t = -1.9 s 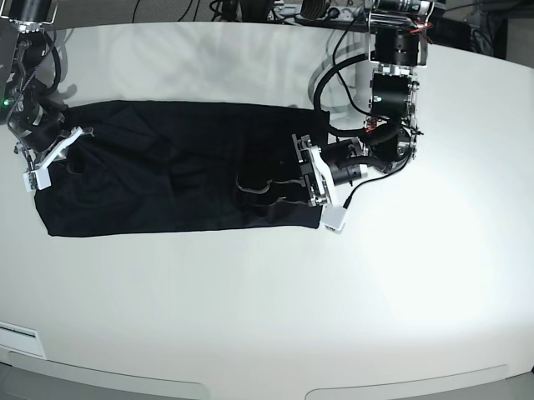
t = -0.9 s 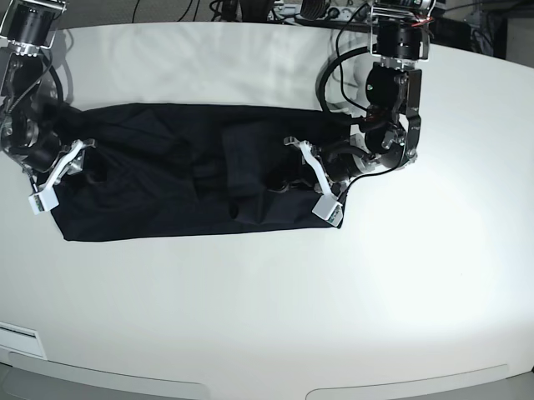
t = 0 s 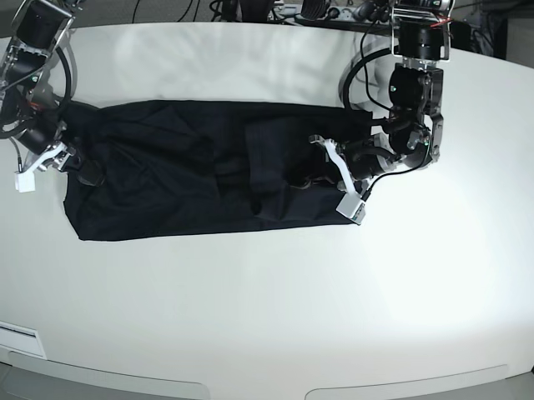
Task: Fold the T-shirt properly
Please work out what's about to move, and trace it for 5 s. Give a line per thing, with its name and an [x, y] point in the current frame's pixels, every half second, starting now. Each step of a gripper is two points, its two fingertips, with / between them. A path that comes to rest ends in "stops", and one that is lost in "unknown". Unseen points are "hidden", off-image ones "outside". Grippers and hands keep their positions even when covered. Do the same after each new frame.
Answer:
black T-shirt: [212, 168] [188, 175] [164, 181] [163, 179] [213, 171] [224, 171] [228, 167] [229, 167] [228, 166] [231, 165] [239, 165]
robot's left gripper: [301, 182]/[301, 181] [301, 182]/[301, 182] [314, 200]/[305, 192] [316, 180]/[306, 171] [316, 180]/[306, 171] [334, 198]/[324, 189] [379, 218]/[369, 208] [384, 214]/[373, 205] stops
robot's right gripper: [104, 170]/[92, 166] [127, 162]/[125, 162] [57, 187]/[54, 188] [110, 208]/[106, 209] [187, 194]/[184, 197] [289, 118]/[265, 159] [256, 192]/[218, 225] [233, 138]/[199, 165] [236, 155]/[221, 167] [283, 171]/[279, 175] [389, 175]/[362, 219]

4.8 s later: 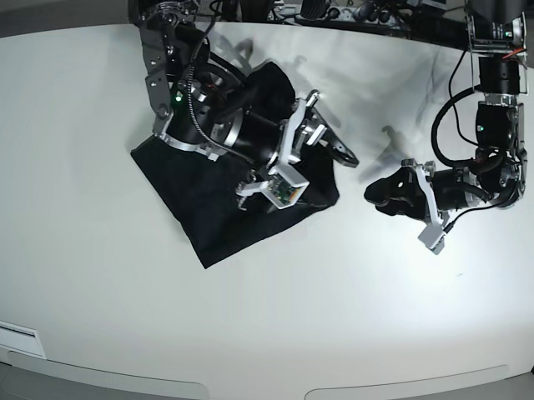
black T-shirt: [237, 165] [242, 165] [246, 163] [241, 162] [253, 163] [260, 167] [267, 171] stops
robot's left gripper: [384, 214]/[373, 205] [362, 199]/[362, 198] [268, 121]/[268, 121] [268, 139]/[268, 138] [323, 214]/[322, 214] [328, 260]/[327, 259] [383, 246]/[383, 246] [399, 148]/[398, 148] outside outside [343, 11]/[343, 11]
robot's right gripper: [357, 162]/[329, 198] [334, 245]/[333, 246] [273, 268]/[272, 269] [219, 202]/[218, 203] [207, 148]/[206, 149] [185, 194]/[183, 195] [144, 160]/[143, 161] [89, 86]/[88, 87] outside outside outside

